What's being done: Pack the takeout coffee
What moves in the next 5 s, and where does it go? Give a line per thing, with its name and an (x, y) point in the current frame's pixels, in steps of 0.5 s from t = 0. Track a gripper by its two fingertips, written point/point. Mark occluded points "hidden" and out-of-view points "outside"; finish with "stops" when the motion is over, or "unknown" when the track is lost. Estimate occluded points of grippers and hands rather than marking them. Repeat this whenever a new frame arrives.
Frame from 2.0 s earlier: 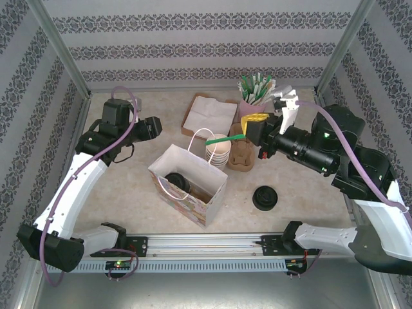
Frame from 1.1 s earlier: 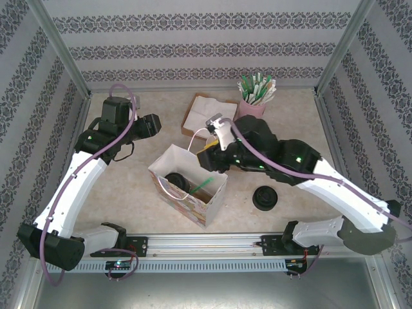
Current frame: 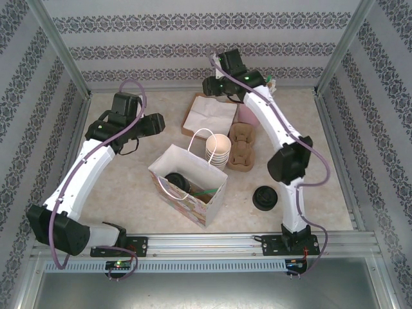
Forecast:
white paper napkin: (210, 117) (210, 117) (210, 117) (210, 106) (209, 93) (200, 80) (190, 68) (187, 78) (180, 97) (175, 106) (175, 111)
robot's left gripper: (146, 125)/(161, 123) (147, 127)/(162, 124) (148, 127)/(163, 125) (147, 126)/(162, 124) (145, 122)/(160, 121) (157, 103)/(172, 110) (173, 93)/(188, 114) (175, 93)/(192, 116) (165, 97)/(188, 120) (167, 108)/(188, 133) (172, 115)/(186, 133)
robot's right gripper: (207, 87)/(218, 86) (207, 105)/(218, 102) (211, 116)/(222, 113) (216, 120)/(219, 119) (216, 86)/(217, 86) (209, 69)/(209, 69) (210, 62)/(210, 62) (203, 82)/(203, 82) (193, 105)/(194, 105) (186, 116)/(187, 116) (180, 125)/(180, 125)

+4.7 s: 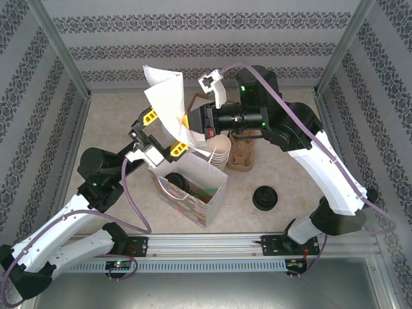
white paper napkin: (174, 107) (175, 113) (177, 120) (180, 134) (182, 145) (182, 149) (183, 153) (183, 157) (182, 161) stops
robot's left gripper: (168, 110)/(188, 134) (173, 118)/(184, 133) (175, 130)/(176, 132) (173, 135)/(173, 135) (178, 134)/(178, 134) (173, 132)/(173, 132) (179, 137)/(180, 137) (181, 142)/(181, 143) (181, 149)/(181, 149) (182, 153)/(183, 154) (178, 148)/(186, 156)
robot's right gripper: (183, 121)/(183, 121) (180, 124)/(181, 124) (185, 127)/(194, 123) (214, 130)/(230, 123) (224, 135)/(238, 130) (228, 133)/(236, 130) (232, 134)/(240, 131) (233, 134)/(241, 132) (233, 136)/(241, 133) stops

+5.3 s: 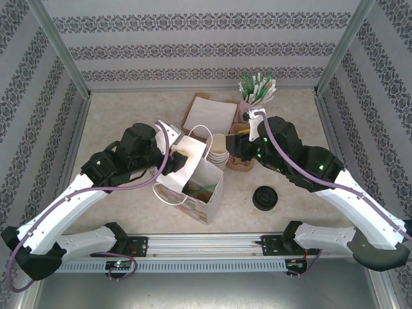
white paper napkin: (180, 160) (181, 160) (182, 161) (178, 161) (178, 166) (178, 170) (178, 169) (178, 169) (177, 169) (177, 173) (178, 173)
robot's left gripper: (175, 145)/(186, 155) (177, 142)/(186, 152) (180, 151)/(183, 154) (179, 152)/(182, 155) (163, 140)/(172, 147) (151, 135)/(161, 139) (148, 133)/(157, 136) (146, 134)/(156, 136) (144, 135)/(154, 136) stops
robot's right gripper: (227, 137)/(238, 134) (222, 141)/(234, 137) (197, 154)/(203, 151) (189, 157)/(190, 157) (190, 171)/(191, 171) (192, 177)/(193, 177) (191, 169)/(200, 161) (181, 153)/(193, 146) (175, 151)/(183, 147) (179, 161)/(179, 161) (185, 168)/(185, 168)

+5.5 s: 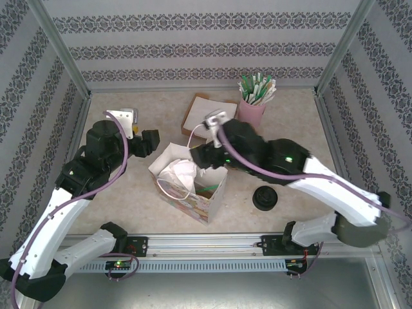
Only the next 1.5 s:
robot's left gripper: (139, 129)/(156, 131) (109, 124)/(136, 121) (100, 154)/(124, 146) (106, 151)/(128, 145)
robot's right gripper: (194, 149)/(214, 138) (268, 127)/(298, 130) (281, 142)/(304, 149) (274, 138)/(297, 142)

